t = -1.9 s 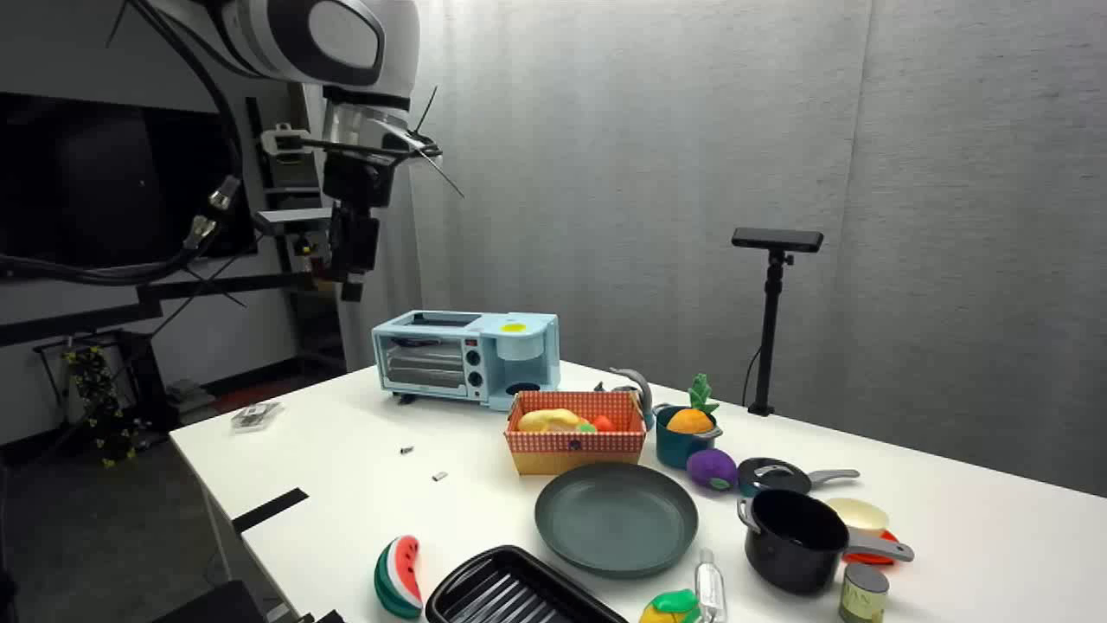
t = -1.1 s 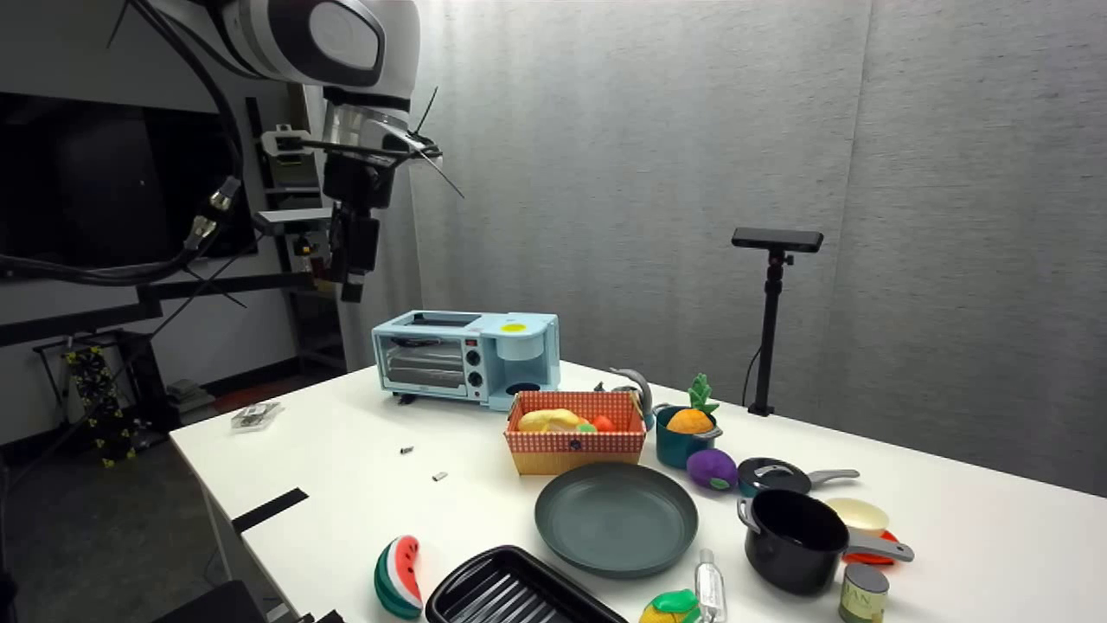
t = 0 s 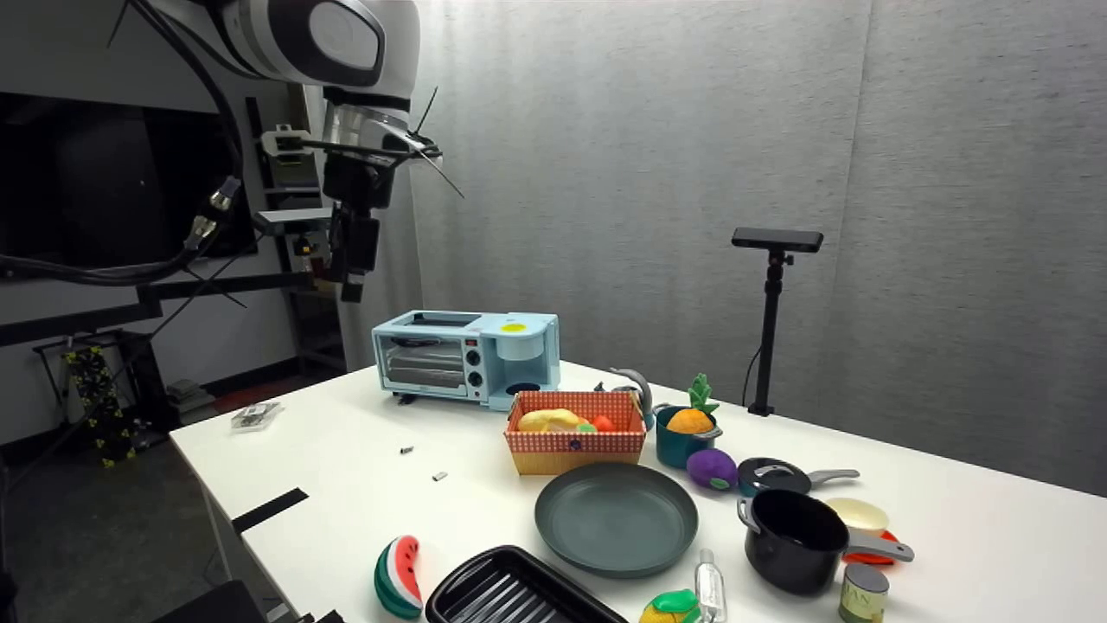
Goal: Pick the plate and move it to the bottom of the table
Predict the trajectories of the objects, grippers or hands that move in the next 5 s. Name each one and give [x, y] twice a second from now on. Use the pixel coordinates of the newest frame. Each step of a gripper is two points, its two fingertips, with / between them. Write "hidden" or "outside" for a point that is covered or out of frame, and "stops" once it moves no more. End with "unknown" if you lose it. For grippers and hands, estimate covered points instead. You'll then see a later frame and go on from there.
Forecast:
gripper: [353, 301]/[342, 283] [353, 304]/[341, 286] [364, 316]/[346, 301] [403, 332]/[369, 322] [464, 346]/[408, 347] [507, 369]/[439, 376] [534, 414]/[468, 430] [543, 458]/[481, 477] [548, 491]/[490, 511] [553, 511]/[499, 532] [552, 519]/[502, 541]

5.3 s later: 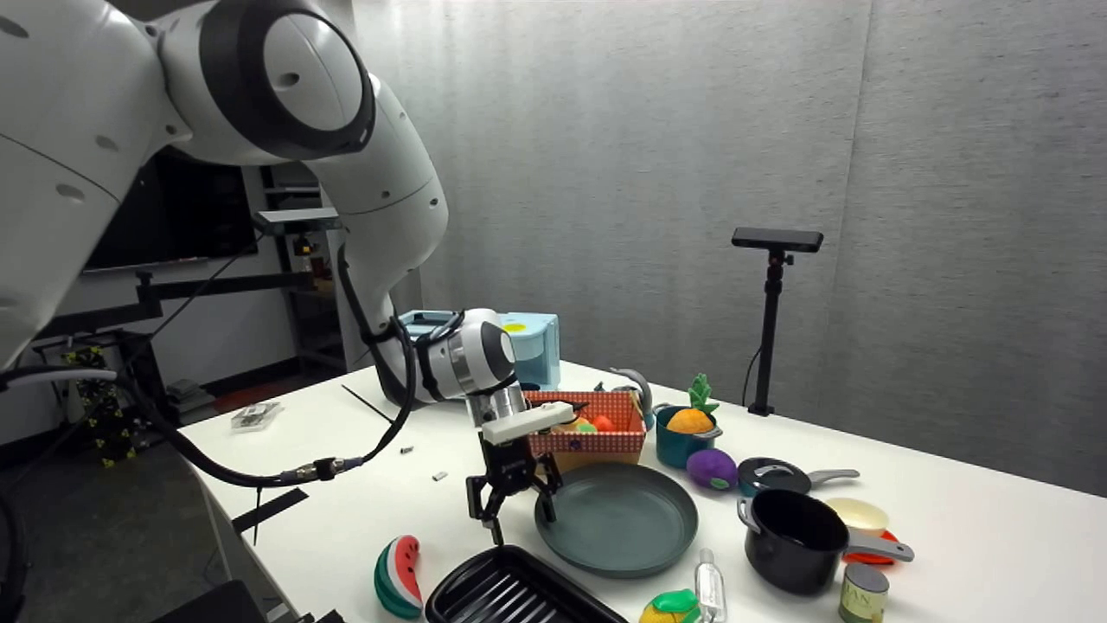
dark grey round plate: [616, 519] [606, 519] [604, 515] [585, 508] [523, 506] [475, 498] [429, 495] [399, 534] [398, 540] [397, 545] [396, 549]
gripper: [550, 520]/[502, 542] [550, 508]/[514, 526] [546, 510]/[528, 519] [520, 530]/[513, 531] [458, 510]/[458, 510] [405, 448]/[405, 448] [366, 432]/[366, 432] [322, 455]/[321, 455] [337, 445]/[325, 412] [344, 436]/[313, 380] [382, 437]/[337, 388]

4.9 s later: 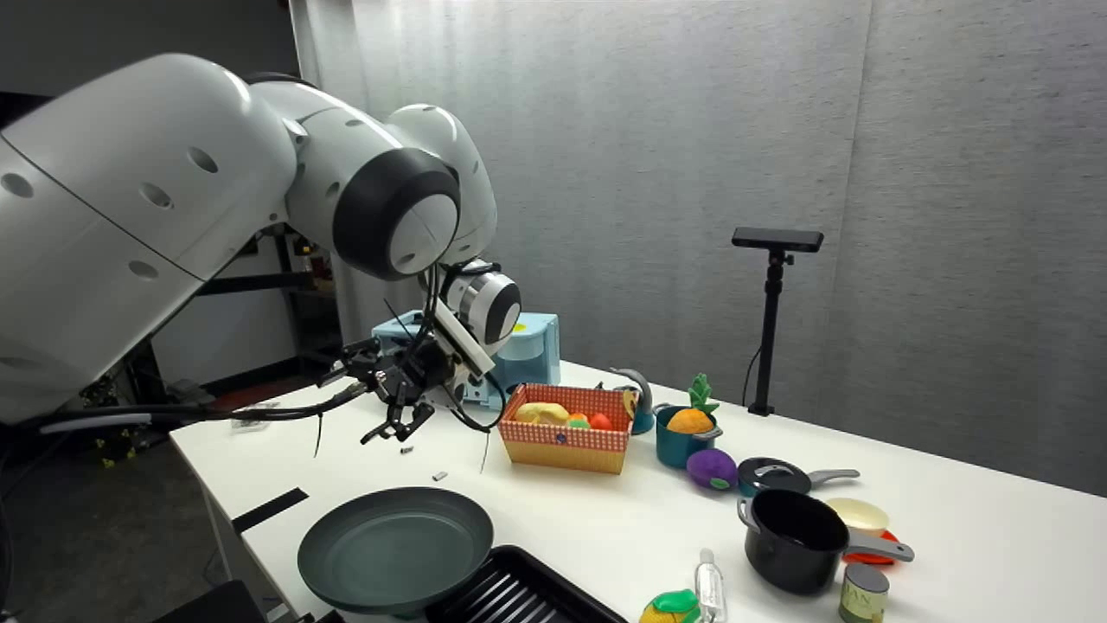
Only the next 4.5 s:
gripper: [364, 439]/[324, 388] [438, 441]/[382, 407] [524, 454]/[464, 446] [566, 436]/[511, 442] [572, 432]/[514, 443] [565, 417]/[500, 429] [561, 403]/[491, 413] stops

